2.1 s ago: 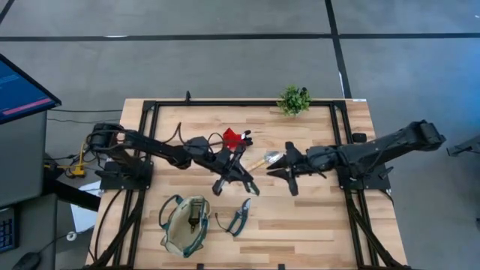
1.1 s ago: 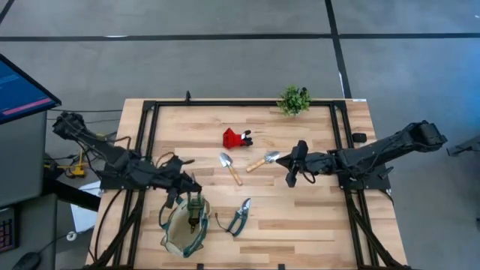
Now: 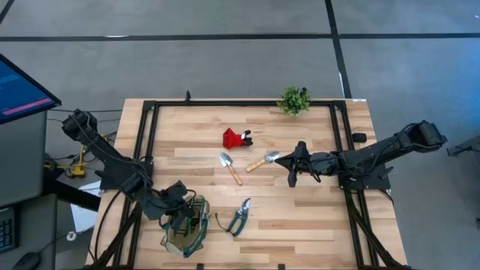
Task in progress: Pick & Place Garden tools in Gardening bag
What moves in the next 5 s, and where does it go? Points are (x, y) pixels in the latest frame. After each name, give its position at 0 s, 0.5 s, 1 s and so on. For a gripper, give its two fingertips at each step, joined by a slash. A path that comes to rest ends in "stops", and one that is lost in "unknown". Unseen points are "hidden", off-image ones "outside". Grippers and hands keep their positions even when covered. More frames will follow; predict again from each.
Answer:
robot's left gripper: (194, 213)/(194, 214) (195, 215)/(195, 215) (193, 219)/(194, 219) (190, 220)/(191, 224) (191, 198)/(191, 200) (192, 181)/(192, 181) stops
robot's right gripper: (275, 160)/(275, 160) (275, 160)/(275, 160) (275, 161)/(275, 161) (275, 161)/(275, 161) (275, 161)/(275, 161) (273, 166)/(273, 166) (259, 166)/(259, 166) (259, 159)/(259, 158) (262, 165)/(260, 159) (262, 167)/(260, 162) (264, 174)/(262, 168)

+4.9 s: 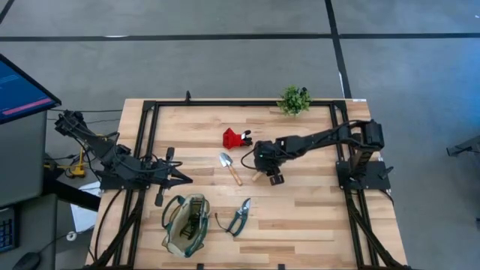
wide trowel with wooden handle: (267, 167) (270, 170) (273, 174) hidden hidden hidden (251, 149) stops
robot's left gripper: (193, 181)/(193, 181) (193, 181)/(193, 181) (193, 181)/(193, 181) (193, 181)/(193, 181) (194, 179)/(194, 179) (206, 159)/(207, 166) (217, 154)/(220, 164) (225, 143)/(228, 153) (229, 141)/(232, 151) (230, 144)/(234, 153) (235, 147)/(238, 156)
robot's right gripper: (264, 172)/(262, 167) (265, 183)/(263, 178) (264, 184)/(263, 179) (264, 182)/(263, 180) (256, 174)/(256, 171) (251, 155)/(251, 152) (246, 148)/(246, 146) (244, 151)/(245, 149) stops

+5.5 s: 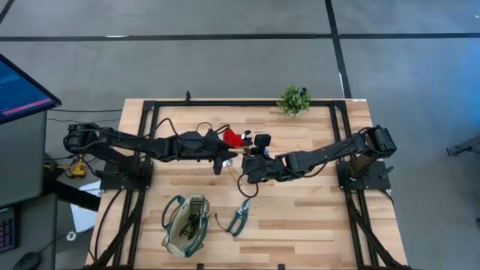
wide trowel with wooden handle: (250, 151) (250, 151) (250, 151) (249, 150) (249, 150) (245, 148) (227, 158) (205, 181) (192, 202) (179, 218) (179, 227)
robot's left gripper: (236, 150)/(238, 155) (236, 151)/(237, 153) (237, 151)/(237, 153) (237, 151)/(237, 153) (236, 148)/(237, 151) (233, 147)/(233, 149) (208, 154)/(208, 156) (189, 173)/(189, 175) (176, 188)/(175, 190) (166, 201)/(165, 202) (169, 213)/(169, 215)
robot's right gripper: (244, 152)/(244, 149) (244, 152)/(244, 149) (244, 152)/(244, 149) (244, 153)/(245, 148) (247, 154)/(248, 147) (263, 156)/(264, 144) (287, 147)/(288, 145) (293, 148)/(293, 148) (288, 148)/(288, 148) (283, 148)/(283, 148) (275, 149)/(275, 149)

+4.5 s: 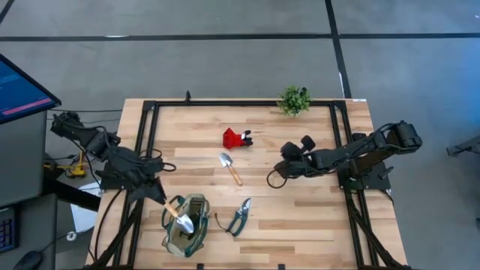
wide trowel with wooden handle: (179, 218) (179, 227) (183, 231) (191, 225) (195, 224) stops
robot's left gripper: (166, 201)/(165, 202) (169, 213)/(169, 215) (177, 218)/(178, 221) (187, 208)/(186, 216) (199, 196)/(197, 201) (192, 184)/(192, 184) (184, 196)/(184, 196) (173, 221)/(173, 221) (179, 230)/(179, 230) (171, 247)/(171, 247) (176, 236)/(176, 236)
robot's right gripper: (283, 148)/(283, 148) (275, 149)/(275, 149) (275, 149)/(275, 149) (275, 149)/(275, 149) (275, 150)/(275, 150) (270, 162)/(270, 162) (259, 177)/(259, 177) (258, 181)/(258, 181) (252, 185)/(252, 185) stops

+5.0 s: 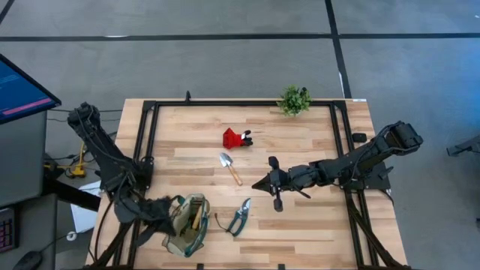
green hand rake: (189, 228) (189, 228) (189, 228) (189, 228) (189, 228) (189, 228) (190, 221) (197, 187) (200, 165) stops
canvas gardening bag with green handles: (186, 225) (186, 225) (186, 225) (186, 225) (186, 225) (186, 225) (188, 218) (197, 183) (200, 161) stops
wide trowel with wooden handle: (195, 224) (195, 224) (195, 224) (195, 224) (195, 224) (195, 224) (197, 216) (204, 181) (206, 159) stops
robot's left gripper: (176, 236)/(176, 236) (193, 209)/(193, 209) (195, 199)/(195, 199) (197, 190)/(196, 191) (196, 188)/(193, 197) (201, 192)/(198, 200) (202, 192)/(202, 192) (201, 151)/(201, 151) (197, 135)/(197, 135) (197, 133)/(198, 137) (193, 120)/(196, 125)

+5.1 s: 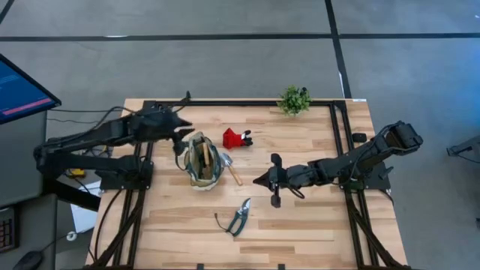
narrow trowel with wooden handle: (230, 168) (230, 168) (230, 168) (230, 168) (230, 168) (230, 168) (228, 172) (234, 171) (239, 168) (245, 165) (249, 162)
robot's left gripper: (193, 124)/(195, 129) (194, 166)/(194, 166) (192, 189)/(192, 189) (186, 199)/(186, 199) (185, 199)/(185, 199) (186, 199)/(186, 199) (186, 199)/(186, 199) (186, 199)/(185, 199) (186, 199)/(186, 199) (196, 183)/(196, 184) (215, 160)/(215, 166)
robot's right gripper: (253, 181)/(253, 181) (246, 183)/(246, 183) (240, 183)/(240, 183) (242, 177)/(242, 177) (237, 179)/(240, 174) (233, 179)/(236, 174) (237, 178)/(238, 176) (245, 178)/(246, 176) (253, 177)/(254, 174) (264, 168)/(265, 165) (261, 170)/(263, 168)

